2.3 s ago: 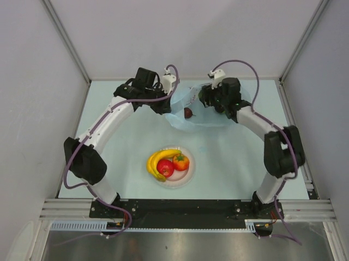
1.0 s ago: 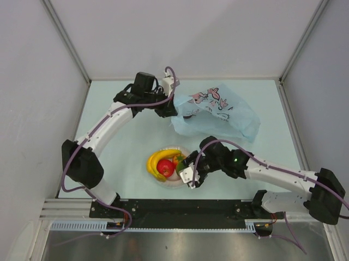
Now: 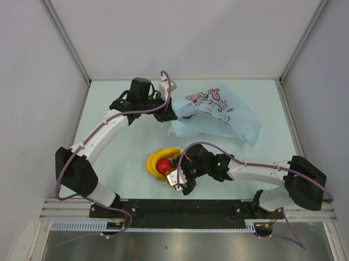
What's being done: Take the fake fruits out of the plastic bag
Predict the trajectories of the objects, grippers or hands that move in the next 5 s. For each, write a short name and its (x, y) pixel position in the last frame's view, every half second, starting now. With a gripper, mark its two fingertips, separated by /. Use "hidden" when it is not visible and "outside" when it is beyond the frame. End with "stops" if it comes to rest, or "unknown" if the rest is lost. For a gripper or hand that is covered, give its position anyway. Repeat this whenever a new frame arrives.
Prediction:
light blue printed plastic bag: (215, 114) (215, 114) (215, 114) (213, 113) (210, 112) (207, 113) (206, 111) (207, 108) (212, 110) (215, 112) (216, 114)
robot's left gripper: (177, 118)/(177, 118) (178, 117)/(178, 117) (178, 119)/(178, 119) (177, 120)/(177, 120) (170, 119)/(170, 119) (167, 126)/(167, 126) (170, 120)/(170, 120) (172, 116)/(172, 116) (176, 114)/(176, 114) (179, 123)/(179, 123) (179, 122)/(179, 122)
robot's right gripper: (179, 185)/(170, 166) (182, 180)/(176, 160) (184, 182)/(178, 161) (194, 117)/(195, 115) (200, 116)/(200, 115) (188, 120)/(200, 115) (177, 112)/(187, 109) (187, 107)/(196, 104) (199, 126)/(207, 122) (197, 132)/(210, 125) (207, 129)/(216, 122)

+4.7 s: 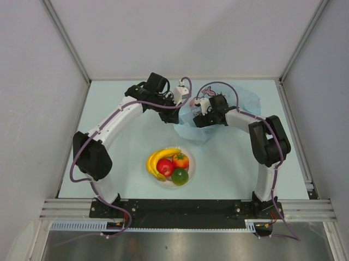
light blue printed plastic bag: (216, 113) (217, 115) (219, 121) (223, 131) (221, 130) (226, 132) (228, 134) (227, 133) (226, 130) (224, 125) (221, 120)
robot's left gripper: (178, 122)/(178, 122) (180, 121)/(180, 121) (182, 121)/(182, 121) (189, 139)/(189, 139) (188, 127)/(188, 127) (189, 137)/(189, 137) (192, 136)/(192, 136) (194, 136)/(194, 136) (196, 136)/(196, 136) stops
robot's right gripper: (200, 134)/(212, 125) (209, 119)/(215, 112) (219, 135)/(227, 129) (239, 131)/(248, 131) (222, 148)/(227, 142) (225, 137)/(230, 134) (221, 160)/(222, 159) (215, 148)/(230, 139) (212, 136)/(227, 128) (209, 124)/(222, 116) (207, 117)/(220, 108)

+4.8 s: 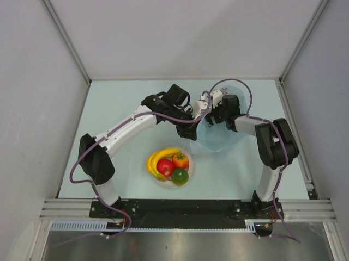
light blue printed plastic bag: (221, 122) (221, 115) (224, 116) (226, 117) (229, 115) (229, 115) (229, 115) (229, 115) (226, 116) (227, 113) (224, 109)
dark red plum: hidden hidden (216, 102) (211, 136) (194, 166) (192, 169) (189, 169) stops
robot's left gripper: (196, 139)/(196, 139) (197, 137)/(197, 137) (198, 133)/(198, 133) (200, 124)/(200, 124) (197, 123)/(197, 123) (196, 123)/(196, 123) (196, 124)/(196, 124) (196, 126)/(196, 126) (196, 126)/(196, 126) (205, 105)/(205, 105) (192, 114)/(192, 114)
robot's right gripper: (207, 119)/(220, 111) (209, 110)/(217, 105) (212, 103)/(221, 96) (206, 141)/(213, 130) (192, 174)/(191, 162) (190, 172)/(191, 161) (187, 175)/(187, 163) (192, 177)/(193, 157) (212, 125)/(221, 115) (217, 122)/(219, 121) (236, 105)/(239, 104)

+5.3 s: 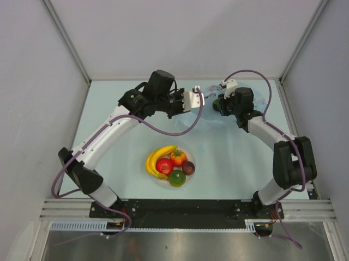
light blue printed plastic bag: (221, 107) (221, 106) (218, 105) (217, 103) (224, 99) (218, 102) (216, 108) (216, 111) (215, 113) stops
dark mangosteen with green leaves: (218, 105) hidden hidden hidden (218, 92) (211, 118) (199, 130) (188, 146) (178, 162) stops
robot's left gripper: (187, 109)/(187, 109) (188, 112)/(188, 112) (193, 111)/(193, 111) (195, 116)/(195, 116) (193, 109)/(193, 109) (197, 89)/(197, 89) (179, 80)/(193, 92) (126, 97)/(146, 111) (118, 109)/(137, 119) (122, 111)/(139, 122) (123, 113)/(140, 123)
robot's right gripper: (219, 106)/(223, 105) (215, 109)/(229, 105) (211, 104)/(225, 99) (210, 91)/(219, 87) (213, 93)/(222, 88) (206, 118)/(213, 113) (195, 133)/(199, 121) (177, 170)/(176, 156) (176, 171)/(173, 158) (174, 171)/(172, 152) (184, 137)/(193, 119)

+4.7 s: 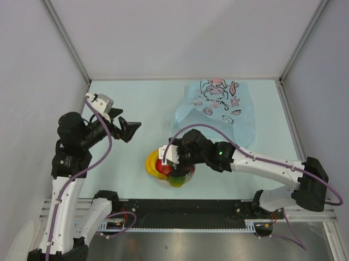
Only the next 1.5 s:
robot's left gripper: (123, 110)/(140, 122) (122, 117)/(139, 125) (116, 129)/(135, 133) unknown
robot's right gripper: (174, 169)/(173, 148) (227, 107)/(245, 100) (251, 122)/(272, 123) unknown

